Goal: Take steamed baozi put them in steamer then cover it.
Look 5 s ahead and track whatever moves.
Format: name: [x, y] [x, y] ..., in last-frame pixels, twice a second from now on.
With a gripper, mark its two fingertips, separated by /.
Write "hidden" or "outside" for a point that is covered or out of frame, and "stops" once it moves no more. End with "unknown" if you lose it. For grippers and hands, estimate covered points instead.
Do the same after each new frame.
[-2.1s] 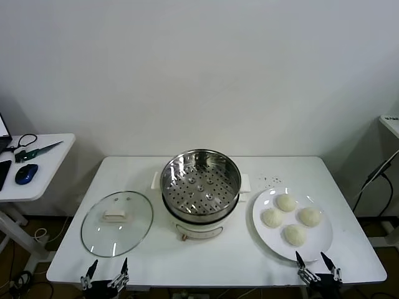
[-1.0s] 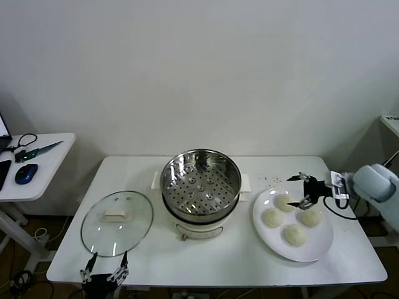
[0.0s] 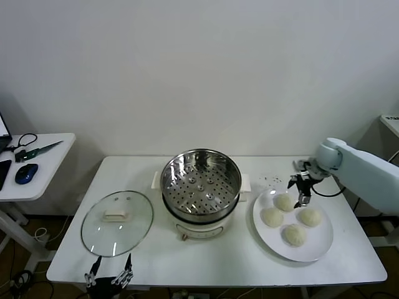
white baozi: [285, 202] [281, 190] [277, 179] [262, 171] [231, 169] [206, 168] [203, 172] stops
robot's left gripper: [102, 255]/[130, 253] [104, 257]/[132, 255] [103, 257]/[131, 254] [106, 255]/[135, 253] [109, 255]/[137, 253] [109, 257]/[137, 255] [108, 258]/[136, 255] [111, 258]/[139, 256] [113, 256]/[141, 254] [112, 257]/[140, 255] [110, 259]/[138, 256]
robot's right gripper: [288, 192]/[293, 211] [286, 195]/[290, 213] [283, 184]/[287, 199] [237, 143]/[250, 157] [204, 159]/[222, 165] [198, 169]/[216, 172] [193, 170]/[213, 174] [208, 149]/[230, 159] [275, 169]/[287, 191] [283, 201]/[289, 224] [280, 206]/[282, 228]

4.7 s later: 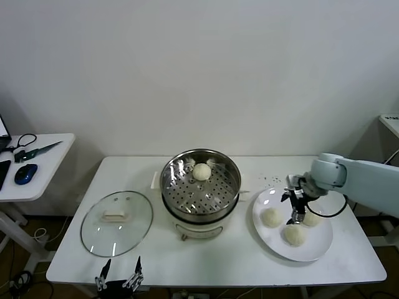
white baozi: [272, 217] [272, 217] [271, 217] [266, 194] [252, 168] [209, 162] [183, 179] [178, 185] stops
robot's left gripper: [111, 258]/[140, 255] [109, 258]/[137, 255] [108, 258]/[137, 255] [109, 258]/[137, 255] [111, 254]/[139, 252] [109, 249]/[138, 247] [108, 250]/[137, 247] [108, 251]/[136, 248] [110, 250]/[139, 247] stops
robot's right gripper: [284, 203]/[288, 226] [277, 205]/[279, 227] [273, 208]/[274, 225] [269, 201]/[271, 217] [248, 152]/[251, 168] [197, 154]/[200, 171] [179, 175]/[182, 192] [175, 174]/[179, 195] [219, 161]/[226, 183] [284, 190]/[291, 214] [294, 215]/[299, 240]

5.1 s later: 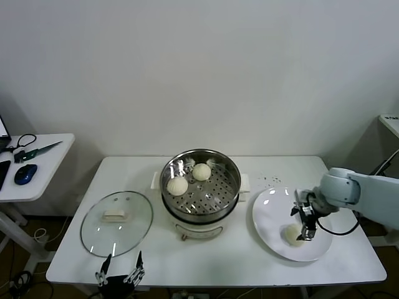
white baozi: [295, 234] [295, 234] [274, 213] [254, 191] [233, 169] [206, 189] [199, 204] stops
robot's right gripper: [294, 217]/[299, 241] [296, 222]/[300, 245] [294, 225]/[298, 245] [279, 193]/[287, 211] [222, 164]/[243, 178] [196, 188]/[218, 192] [189, 202]/[211, 205] [197, 180]/[221, 187] [281, 157]/[298, 178] [309, 189]/[319, 211] [314, 205]/[321, 227]

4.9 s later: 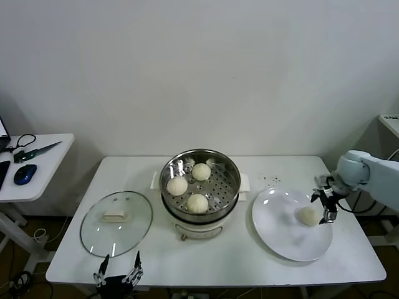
white baozi: [310, 216] [309, 216] [290, 192] [271, 168] [238, 166] [219, 178] [218, 185] stops
robot's left gripper: [109, 254]/[138, 250] [108, 254]/[138, 250] [109, 254]/[138, 250] [111, 251]/[140, 248] [108, 250]/[137, 246] [107, 250]/[136, 246] [107, 250]/[136, 246] [107, 249]/[137, 245] [111, 245]/[140, 242] [113, 229]/[142, 232] [110, 216]/[139, 222]
robot's right gripper: [314, 203]/[322, 225] [310, 206]/[315, 227] [310, 206]/[314, 224] [283, 165]/[288, 184] [230, 153]/[235, 172] [221, 172]/[224, 190] [218, 176]/[221, 194] [219, 167]/[223, 189] [219, 121]/[210, 142] [272, 112]/[252, 126] [312, 157]/[288, 163]

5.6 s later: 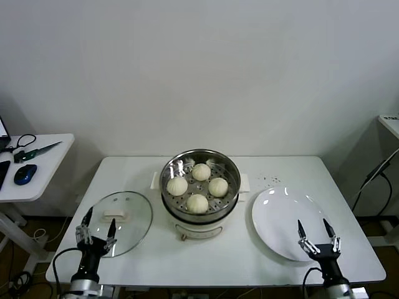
glass lid with white handle: [117, 224] [117, 224] [117, 224] [117, 224] [113, 221] [110, 205] [125, 185] [170, 175] [205, 178] [203, 181] [200, 181]
robot's left gripper: [92, 207]/[115, 217] [106, 211]/[115, 224] [109, 203]/[114, 215] [110, 202]/[113, 211] [111, 206]/[111, 208] [100, 190]/[101, 191] [110, 162]/[111, 164] [162, 154]/[162, 156] [198, 158]/[198, 159] [200, 161]/[201, 162] [196, 162]/[196, 163]
robot's right gripper: [323, 223]/[298, 224] [318, 241]/[293, 240] [319, 248]/[293, 247] [319, 250]/[293, 248] [318, 250]/[292, 248] [318, 251]/[292, 249] [315, 250]/[289, 248] [316, 247]/[290, 246] [321, 248]/[295, 246] stops

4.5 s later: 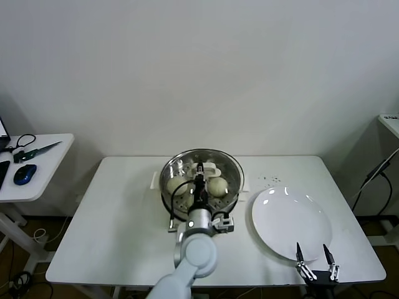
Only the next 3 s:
robot's left gripper: [200, 161]/[201, 162] [196, 162]/[196, 163] [195, 161]/[196, 167] [186, 158]/[193, 174] [150, 162]/[174, 177] [108, 195]/[137, 199] [104, 216]/[132, 216]
robot's right gripper: [323, 248]/[296, 247] [321, 249]/[295, 248] [320, 247]/[294, 246] [320, 245]/[294, 244] [318, 239]/[291, 237] [314, 237]/[288, 237] [313, 238]/[287, 238]

